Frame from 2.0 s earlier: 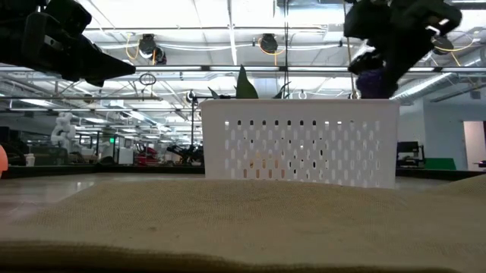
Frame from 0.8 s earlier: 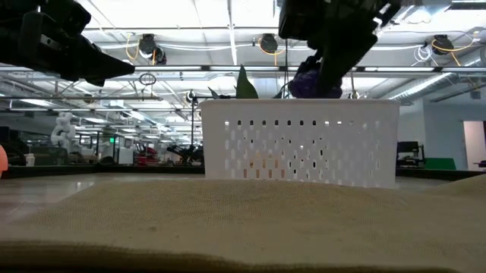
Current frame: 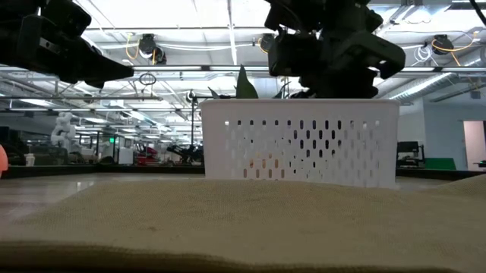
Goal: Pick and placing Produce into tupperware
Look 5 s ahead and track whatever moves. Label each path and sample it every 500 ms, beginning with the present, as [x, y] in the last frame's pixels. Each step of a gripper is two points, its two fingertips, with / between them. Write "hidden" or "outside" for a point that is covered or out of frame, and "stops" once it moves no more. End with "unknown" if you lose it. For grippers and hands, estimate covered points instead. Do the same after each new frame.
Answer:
purple grape bunch: [314, 135] [313, 136] [311, 146] [311, 152] [313, 157] [316, 162] [316, 162] [316, 162] [318, 162] [325, 162] [328, 163]
white perforated plastic basket: [300, 143] [300, 143] [299, 143] [299, 143] [296, 143] [292, 143] [292, 143] [292, 143] [295, 143] [305, 142] [310, 142]
robot's left gripper: [131, 71]/[131, 71] [131, 72]/[131, 72] [130, 76]/[130, 76] [130, 77]/[130, 77] [130, 77]/[130, 76] [130, 76]/[130, 76] [129, 79]/[129, 79] [128, 83]/[128, 83] stops
robot's right gripper: [321, 149]/[304, 153] [317, 148]/[297, 151] [316, 168]/[297, 168] [314, 167]/[292, 166] [319, 167]/[294, 167] [307, 126]/[287, 129] [257, 88]/[256, 89] [250, 116]/[250, 116] [253, 124]/[253, 124] stops

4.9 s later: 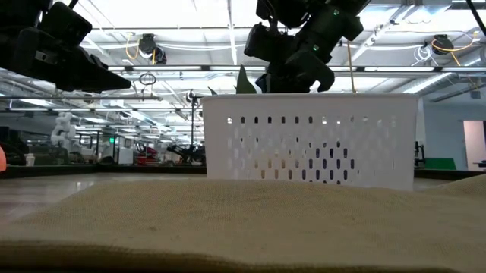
robot's left gripper: [128, 84]/[128, 84] [128, 84]/[128, 84] [128, 84]/[128, 84] [128, 83]/[128, 83] [128, 84]/[128, 84] [128, 84]/[128, 84] [121, 67]/[121, 67] [105, 41]/[105, 41] [82, 30]/[82, 30] [54, 5]/[52, 3] [72, 21]/outside
robot's right gripper: [254, 124]/[254, 124] [259, 64]/[259, 64] [299, 27]/[299, 27] [329, 56]/[329, 56] [342, 72]/[342, 72] [345, 60]/[345, 60] [350, 63]/[350, 63] [350, 62]/[350, 62] [350, 63]/[350, 63] stops

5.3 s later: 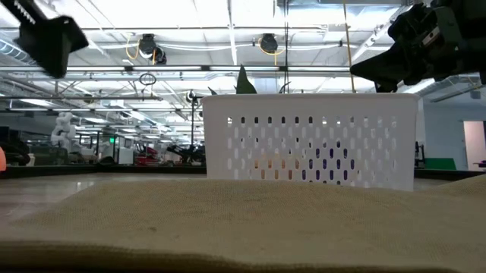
round orange fruit: [1, 161] [1, 161] [1, 161] [1, 161] [1, 161] [1, 161] hidden hidden [6, 101] [58, 58] [108, 24]
robot's left gripper: [61, 72]/outside [35, 115]/outside [18, 149]/outside [9, 183]/outside outside [23, 196]/outside [12, 214]/outside outside [11, 151]/outside [87, 84]/[44, 62] [136, 47]/[111, 24]

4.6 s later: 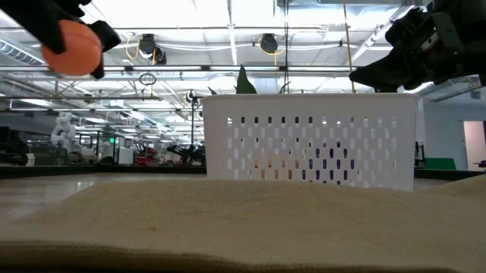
round orange fruit: [71, 48] [118, 17] [147, 35] [185, 48] [244, 36] [287, 61] [285, 91] [282, 121] [278, 136] [275, 143] [265, 162]
white perforated plastic basket: [310, 142] [310, 142] [310, 142] [310, 142] [310, 142] [310, 142] [310, 142] [310, 142] [307, 142] [301, 141] [300, 141]
robot's left gripper: [97, 77]/[60, 55] [143, 38]/[117, 13] [168, 53]/[156, 33] [203, 68]/[192, 50] [260, 55]/[253, 38] [302, 79]/[294, 68] [295, 98]/[274, 96] [294, 133]/[269, 134] [293, 162]/[266, 166] [292, 163]/[261, 167] [294, 163]/[258, 167]
robot's right gripper: [350, 76]/[350, 76] [350, 76]/[350, 76] [350, 77]/[350, 77] [350, 80]/[350, 80] [350, 81]/[350, 81] [350, 82]/[350, 82] [350, 86]/[350, 86] [350, 88]/[350, 88] stops

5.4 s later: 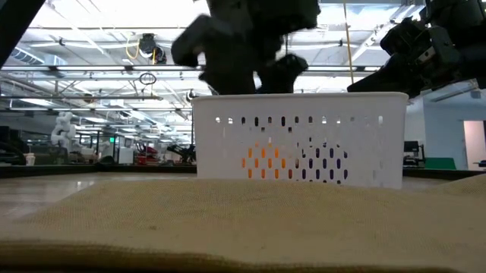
purple grape bunch: [323, 163] [323, 163] [323, 163] [323, 163] [333, 164] stops
round orange fruit: [264, 163] [264, 163] [264, 163] [264, 163] [272, 163] stops
white perforated plastic basket: [300, 141] [300, 141] [300, 141] [300, 141] [315, 139] stops
robot's left gripper: [292, 130]/[262, 133] [287, 97]/[280, 99] [260, 115]/[260, 115] [242, 133]/[242, 133] [234, 138]/[234, 138] [250, 120]/[250, 120] [248, 31]/[248, 31] [201, 16]/[201, 16] [172, 16]/[172, 16] [139, 28]/[139, 28] [128, 34]/[128, 34]
robot's right gripper: [348, 90]/[348, 90] [348, 90]/[348, 90] [348, 90]/[348, 90] [348, 90]/[348, 90] [348, 90]/[348, 90] [348, 90]/[348, 90] [351, 81]/[351, 81] [357, 55]/[357, 55] [361, 52]/[361, 52] [370, 48]/[370, 48] [371, 48]/[371, 48]

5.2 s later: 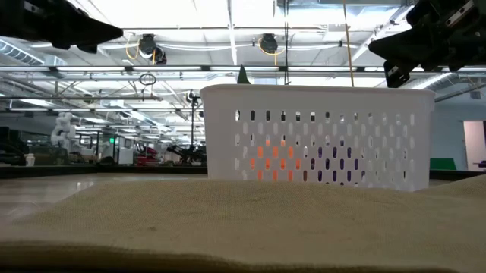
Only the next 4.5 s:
robot's left gripper: [121, 32]/[121, 32] [111, 36]/[111, 36] [94, 37]/[94, 37] [87, 40]/[87, 40] [86, 48]/[86, 48] stops
robot's right gripper: [371, 48]/[371, 48] [371, 48]/[371, 48] [371, 53]/[371, 53] [371, 54]/[371, 54] [372, 73]/[372, 73] [376, 59]/[376, 59] stops

